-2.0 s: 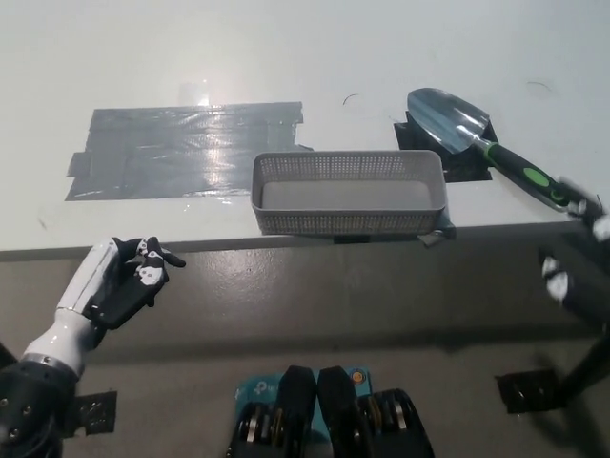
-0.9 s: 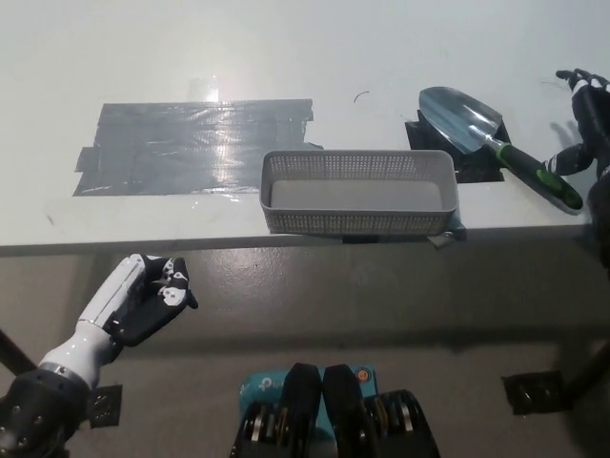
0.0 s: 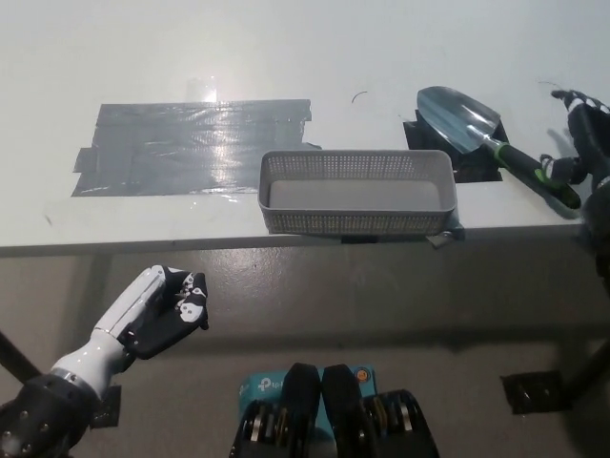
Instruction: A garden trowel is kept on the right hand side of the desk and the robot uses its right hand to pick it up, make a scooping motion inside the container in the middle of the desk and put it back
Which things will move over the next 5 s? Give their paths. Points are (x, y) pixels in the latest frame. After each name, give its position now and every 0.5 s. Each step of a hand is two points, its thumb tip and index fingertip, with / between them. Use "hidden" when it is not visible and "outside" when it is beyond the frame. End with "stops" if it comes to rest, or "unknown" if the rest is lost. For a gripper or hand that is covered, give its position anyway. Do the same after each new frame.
garden trowel with green and black handle: (493, 143) (481, 142) (490, 141) (496, 142) (501, 142) (501, 142) (496, 141) (496, 141) (508, 143) (507, 143) (494, 137)
left robot hand: (200, 274)/(206, 328) (213, 281)/(217, 334) (214, 287)/(219, 342) (216, 294)/(225, 343) (222, 294)/(231, 343) (223, 295)/(230, 344) (227, 293)/(230, 346) (233, 289)/(230, 343) (234, 285)/(230, 342) (236, 287)/(234, 343) (240, 284)/(234, 341)
right robot hand: (543, 157)/(552, 94) (555, 163)/(554, 117) (538, 142)/(538, 85) (553, 86)/(549, 33) (509, 139)/(504, 75) (509, 186)/(519, 113) (515, 182)/(533, 125) (499, 176)/(495, 122) (526, 178)/(523, 141) (530, 176)/(526, 142) (520, 171)/(513, 141)

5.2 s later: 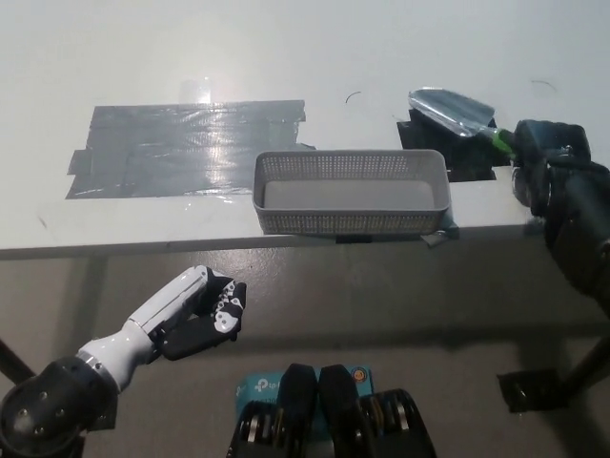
garden trowel with green and black handle: (489, 135) (490, 130) (498, 128) (540, 94) (522, 79) (502, 105) (514, 127) (507, 122) (495, 137) (491, 152) (454, 151)
left robot hand: (242, 283)/(234, 340) (246, 294)/(238, 347) (250, 302)/(242, 350) (250, 306)/(242, 354) (249, 307)/(241, 354) (246, 307)/(237, 356) (241, 306)/(231, 359) (242, 304)/(232, 357) (242, 302)/(233, 355) (245, 298)/(237, 351) (251, 296)/(244, 348)
right robot hand: (517, 169)/(508, 140) (514, 174)/(503, 138) (531, 175)/(518, 135) (566, 169)/(547, 129) (566, 105)/(540, 87) (576, 114)/(549, 95) (592, 127)/(563, 107) (583, 117)/(553, 97) (562, 121)/(533, 102) (548, 124)/(520, 106) (502, 120)/(474, 101)

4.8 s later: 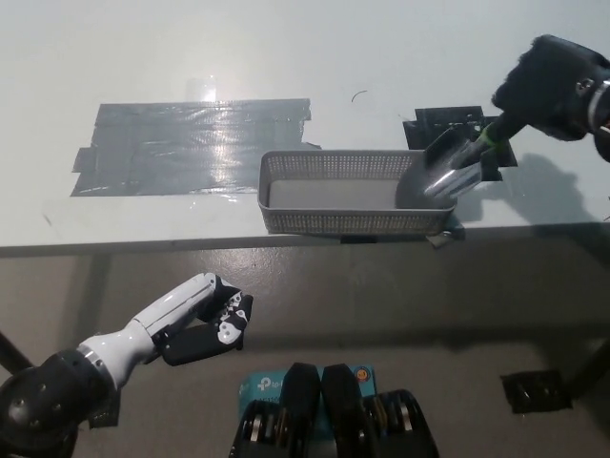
garden trowel with green and black handle: (475, 150) (435, 156) (413, 167) (395, 176) (380, 183) (376, 178) (396, 156) (427, 76) (515, 2) (534, 43) (526, 137)
left robot hand: (249, 296)/(240, 348) (253, 296)/(248, 347) (255, 297)/(251, 347) (260, 300)/(255, 349) (268, 302)/(262, 352) (270, 306)/(266, 354) (270, 315)/(267, 363) (269, 322)/(268, 369) (266, 324)/(264, 371) (264, 326)/(261, 374) (263, 331)/(260, 378)
right robot hand: (525, 117)/(498, 101) (484, 131)/(455, 109) (467, 158)/(442, 131) (453, 182)/(434, 156) (441, 196)/(425, 179) (439, 197)/(424, 177) (442, 194)/(426, 160) (457, 133)/(456, 91) (537, 38)/(530, 6) (569, 89)/(565, 51) (567, 172)/(564, 138)

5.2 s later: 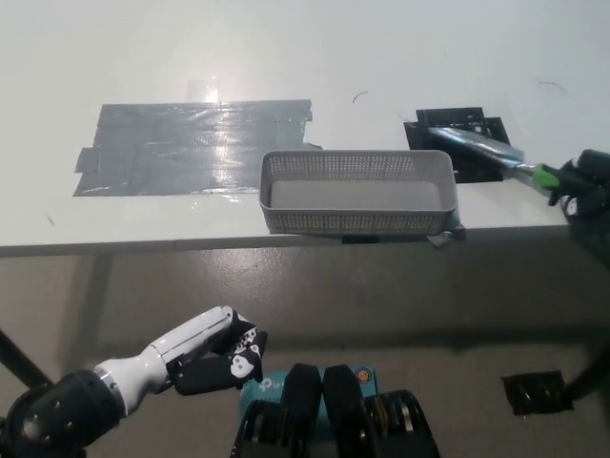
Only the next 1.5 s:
garden trowel with green and black handle: (523, 168) (545, 136) (513, 150) (510, 160)
right robot hand: (566, 200)/(564, 167) (580, 174)/(582, 141) (537, 183)/(521, 142) (563, 211)/(544, 143)

